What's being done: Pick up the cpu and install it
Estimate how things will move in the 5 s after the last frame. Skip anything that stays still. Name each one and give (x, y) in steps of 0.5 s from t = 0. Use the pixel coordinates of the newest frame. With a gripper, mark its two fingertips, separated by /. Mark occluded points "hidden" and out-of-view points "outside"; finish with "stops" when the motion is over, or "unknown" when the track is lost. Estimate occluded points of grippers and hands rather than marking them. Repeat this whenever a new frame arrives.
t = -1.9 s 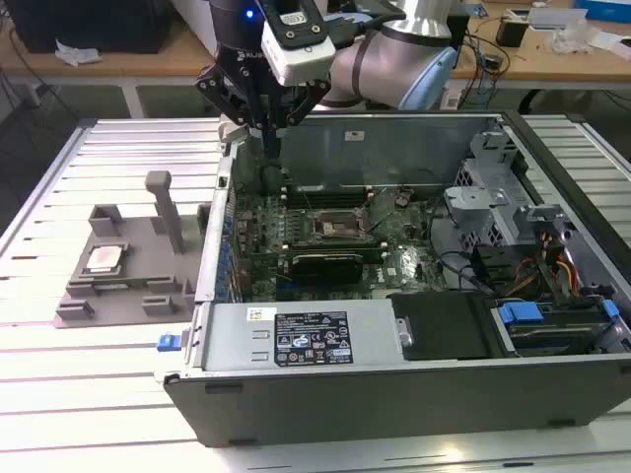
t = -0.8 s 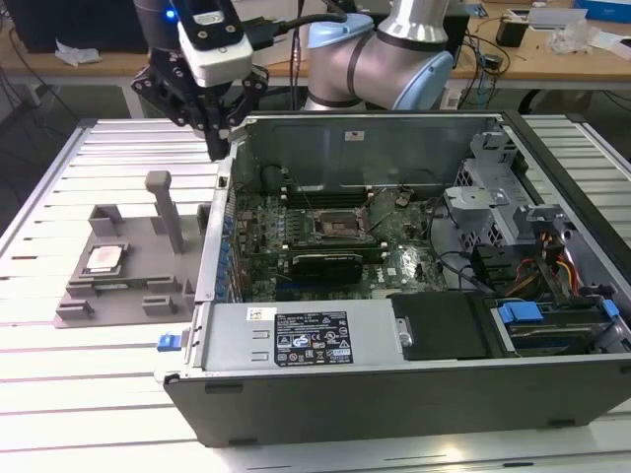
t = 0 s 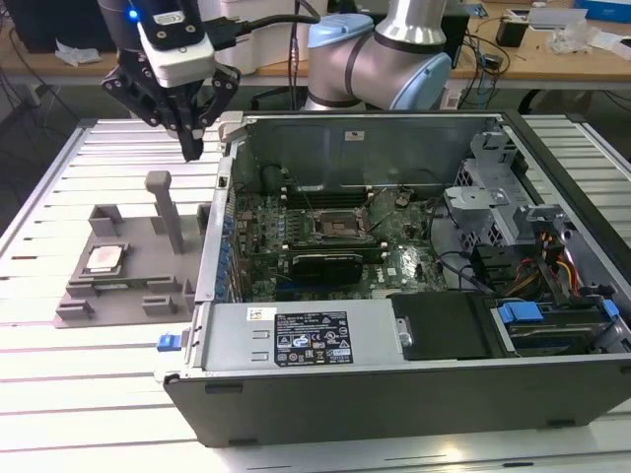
gripper: (194, 155)/(194, 155) (182, 155)/(181, 155) (170, 155)/(170, 155) (160, 155)/(160, 155) (152, 155)/(151, 155) (134, 155)/(133, 155) (100, 155)/(100, 155) (73, 156)/(72, 156) (50, 156)/(49, 156) (36, 156)/(35, 156) (35, 156)/(35, 156)

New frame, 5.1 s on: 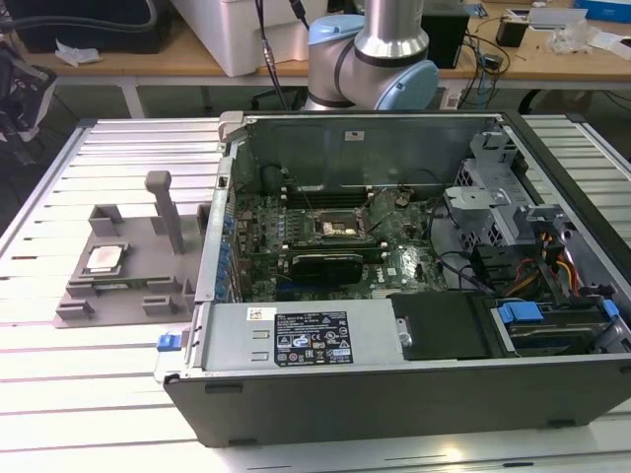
gripper: (35, 156)/(35, 156) (49, 156)/(19, 155) (57, 154)/(7, 153) (62, 158)/(11, 158) (73, 168)/(23, 167) (75, 170)/(25, 172) (77, 174)/(27, 176) (79, 178)/(29, 180) (81, 180)/(31, 182) (82, 183)/(33, 185) (83, 186)/(35, 188)

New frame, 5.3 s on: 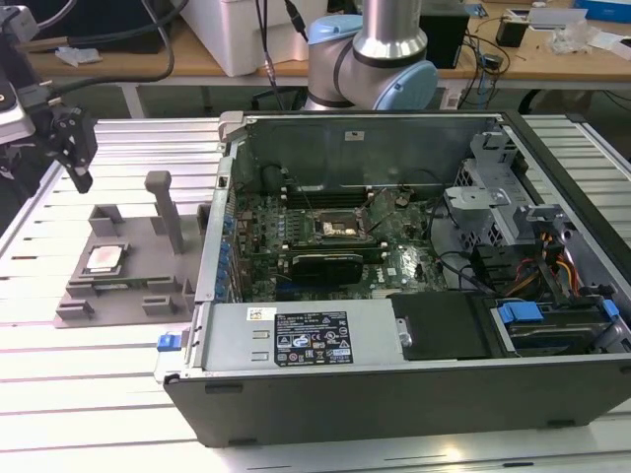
gripper: (85, 189)/(36, 191) (88, 196)/(41, 198) (89, 199)/(42, 201) (91, 202)/(43, 204) (92, 204)/(45, 206) (93, 206)/(46, 208) (94, 208)/(47, 210) (95, 209)/(48, 212) (95, 211)/(49, 213) stops

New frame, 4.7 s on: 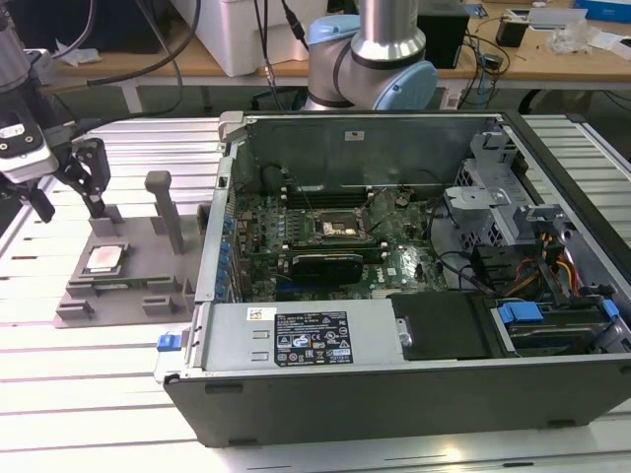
gripper: (97, 213)/(51, 216) (98, 215)/(52, 218) (99, 217)/(53, 220) (100, 219)/(54, 222) (100, 221)/(55, 223) (101, 222)/(56, 225) (102, 224)/(57, 226) (103, 225)/(58, 228) (104, 228)/(60, 230) (106, 232)/(62, 235) (109, 234)/(65, 238)

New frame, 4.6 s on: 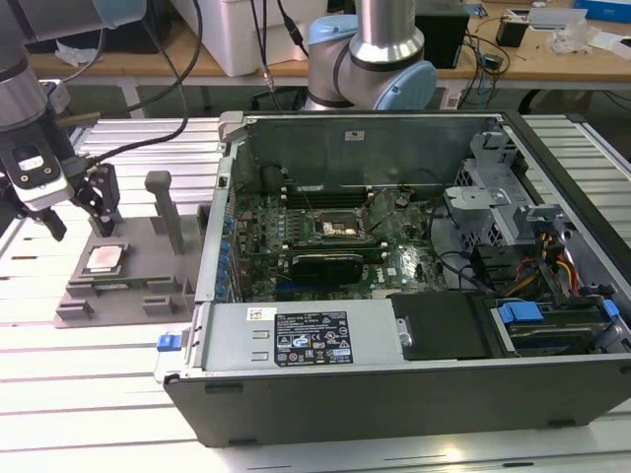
gripper: (107, 233)/(63, 236) (110, 235)/(66, 239) (113, 238)/(71, 241) (115, 242)/(73, 246) (118, 249)/(77, 253) (121, 254)/(80, 258) (123, 256)/(83, 260) (122, 257)/(83, 261) (120, 258)/(85, 261) (119, 258)/(87, 261) (116, 253)/(84, 256)

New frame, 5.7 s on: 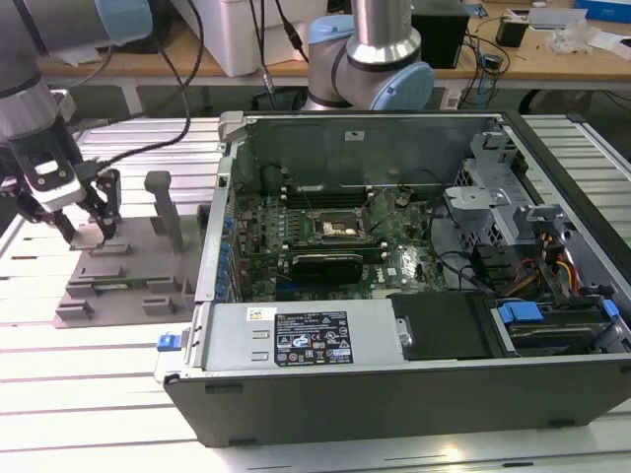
silver square CPU: (88, 236) (79, 222) (70, 208) (63, 197) (55, 183) (45, 167) (46, 167) (45, 163) (35, 145) (28, 133) (25, 126)
gripper: (107, 235)/(73, 238) (100, 221)/(65, 224) (92, 205)/(55, 208) (86, 192)/(48, 195) (79, 179)/(40, 182) (72, 165)/(32, 168) (72, 165)/(32, 168) (74, 164)/(33, 166) (64, 143)/(21, 145) (56, 126)/(12, 128) (60, 125)/(16, 128)

